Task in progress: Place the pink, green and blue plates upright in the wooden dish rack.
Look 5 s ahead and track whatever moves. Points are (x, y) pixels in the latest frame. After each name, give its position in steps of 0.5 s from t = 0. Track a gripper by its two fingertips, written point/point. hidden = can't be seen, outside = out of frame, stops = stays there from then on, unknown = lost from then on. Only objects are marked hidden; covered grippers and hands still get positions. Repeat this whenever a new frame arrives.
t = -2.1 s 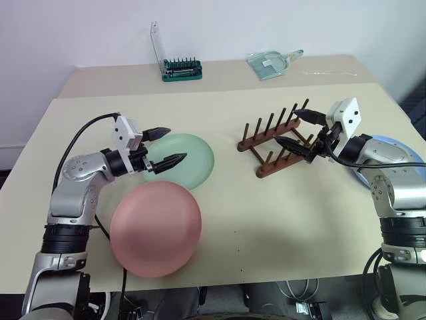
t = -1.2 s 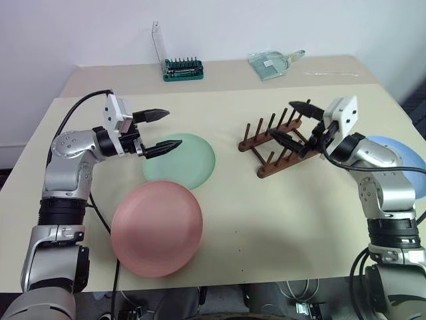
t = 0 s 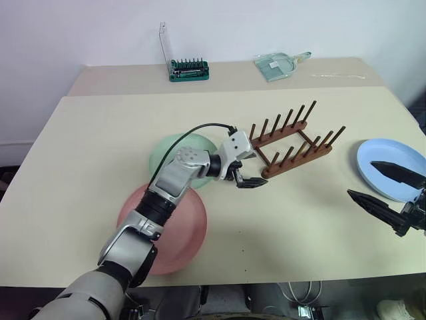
wooden dish rack: (292, 142) (296, 142) (298, 143) (299, 144) (302, 148) (300, 155) (299, 158) (298, 157) (298, 157) (295, 151) (292, 145)
left gripper: (257, 155)/(268, 181) (270, 159)/(278, 184) (277, 163)/(282, 180) (273, 169)/(276, 176) (265, 171)/(268, 179) (264, 171)/(271, 187) (265, 176)/(270, 193) (265, 184)/(267, 193) (266, 193)/(267, 196) (263, 180)/(264, 183) (260, 167)/(262, 170)
right gripper: (370, 162)/(347, 191) (370, 164)/(344, 191) (369, 165)/(343, 192) (370, 162)/(343, 190) (371, 158)/(343, 185) (367, 159)/(341, 187) (355, 166)/(336, 185) (340, 175)/(331, 185) (326, 183)/(325, 185) (314, 175)/(313, 178) (303, 167)/(302, 170)

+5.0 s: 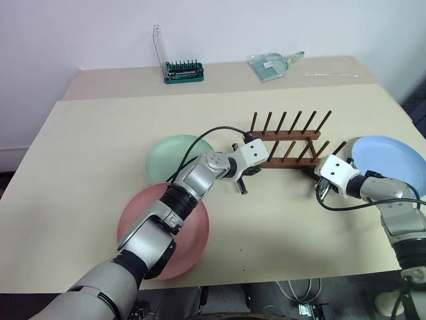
wooden dish rack: (292, 145) (284, 132) (278, 125) (275, 121) (274, 119) stops
left gripper: (260, 167)/(262, 170) (253, 155)/(254, 158) (247, 147)/(248, 150) (242, 141)/(243, 144) (232, 138)/(233, 140) (220, 134)/(221, 137) (206, 129)/(208, 131) (186, 117)/(188, 120) (165, 117)/(166, 119) (148, 119)/(149, 121) (130, 123)/(137, 129)
right gripper: (303, 167)/(302, 170) (295, 155)/(293, 157) (288, 147)/(287, 150) (285, 142)/(284, 145) (287, 140)/(285, 143) (290, 139)/(288, 142) (292, 138)/(291, 141) (294, 134)/(294, 136) (311, 116)/(310, 118) (309, 120)/(308, 125) (308, 128)/(304, 146)

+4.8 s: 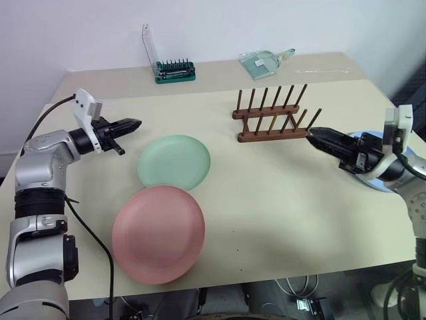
pink plate: (158, 235) (158, 235) (156, 235) (156, 235) (158, 235) (163, 237) (168, 213) (181, 144) (202, 66) (228, 42) (251, 38)
green plate: (173, 164) (173, 164) (171, 165) (171, 165) (174, 165) (164, 162) (159, 161) stops
left gripper: (141, 121)/(142, 123) (113, 127)/(130, 139) (116, 179)/(125, 180) (114, 218)/(124, 221) (122, 226)/(136, 225) (130, 226)/(137, 225) (136, 205)/(139, 205) (149, 151)/(152, 151) (175, 97)/(178, 96) (198, 77)/(200, 75) (212, 73)/(217, 70)
right gripper: (309, 129)/(306, 137) (306, 126)/(302, 161) (299, 130)/(292, 166) (295, 135)/(287, 170) (295, 136)/(285, 171) (298, 133)/(287, 168) (298, 133)/(286, 168) (296, 124)/(282, 162) (266, 101)/(261, 138) (252, 79)/(255, 111) (248, 81)/(251, 95)

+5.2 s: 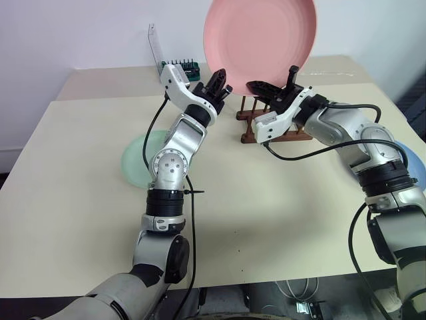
wooden dish rack: (279, 121) (274, 120) (271, 118) (272, 118) (272, 118) (271, 117) (269, 117) (267, 117) stops
pink plate: (260, 38) (305, 18) (338, 19) (334, 50) (328, 67) (319, 83) (310, 90) (308, 89) stops
green plate: (157, 159) (153, 161) (150, 162) (151, 161) (151, 161) (150, 161) (149, 161) stops
left gripper: (217, 72)/(224, 69) (212, 78)/(230, 75) (208, 82)/(232, 86) (206, 79)/(226, 97) (205, 78)/(223, 99) (203, 77)/(222, 98) (202, 77)/(221, 98) (167, 96)/(186, 102) (117, 127)/(138, 116) (106, 157)/(128, 149) (116, 166)/(130, 161)
right gripper: (246, 83)/(250, 89) (281, 50)/(279, 55) (324, 25)/(319, 28) (349, 29)/(344, 29) (345, 43)/(340, 44) (334, 56)/(329, 56) (354, 29)/(347, 28) (333, 41)/(323, 55) (281, 85)/(267, 119) (272, 87)/(260, 121) (275, 85)/(261, 118)

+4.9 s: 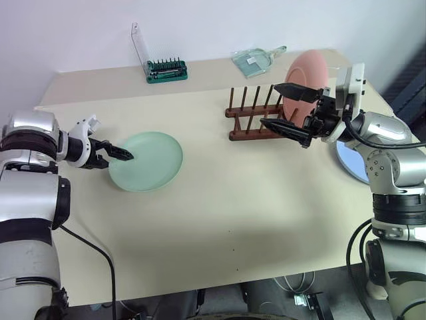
green plate: (146, 161) (147, 157) (136, 108) (147, 35) (197, 25) (225, 31) (270, 14) (312, 2) (301, 31) (291, 63) (286, 69)
left gripper: (114, 165)/(134, 158) (118, 164)/(122, 163) (113, 129)/(116, 127) (130, 76)/(133, 74) (171, 67)/(174, 65) (189, 71)/(194, 69) (187, 64)/(197, 60) (169, 64)/(191, 74) (182, 77)/(200, 106) (184, 87)/(202, 119) (182, 88)/(200, 119)
right gripper: (273, 87)/(260, 120) (279, 80)/(263, 114) (258, 72)/(243, 112) (221, 67)/(213, 110) (215, 76)/(217, 103) (216, 81)/(219, 91) (241, 54)/(243, 60) (318, 9)/(314, 11) (331, 0)/(326, 0) (308, 41)/(303, 41) (298, 51)/(293, 51)

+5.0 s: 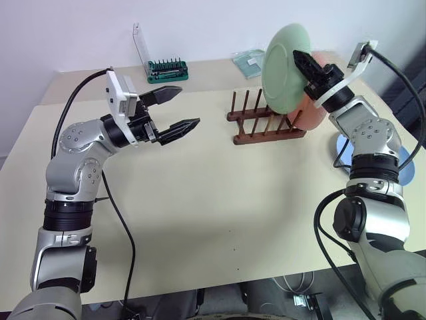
pink plate: (308, 90) (314, 89) (315, 89) (315, 89) (314, 89) (313, 89) (315, 89) (317, 89) stops
green plate: (286, 69) (288, 73) (286, 85) (285, 85) (292, 60) (294, 56) (290, 71) (286, 90) (286, 92) stops
left gripper: (182, 88)/(200, 119) (182, 87)/(200, 117) (182, 87)/(200, 117) (182, 87)/(200, 117) (184, 83)/(202, 112) (184, 83)/(202, 112) (184, 83)/(202, 112) (184, 83)/(202, 112) (184, 82)/(202, 112) (190, 91)/(206, 121) (209, 129)/(216, 163)
right gripper: (298, 51)/(293, 51) (298, 53)/(293, 53) (294, 65)/(289, 65) (293, 65)/(289, 65) (303, 38)/(298, 38) (306, 35)/(301, 35) (301, 50)/(296, 50) (298, 63)/(292, 62) (315, 34)/(303, 31) (349, 21)/(333, 22) (382, 97)/(353, 110)

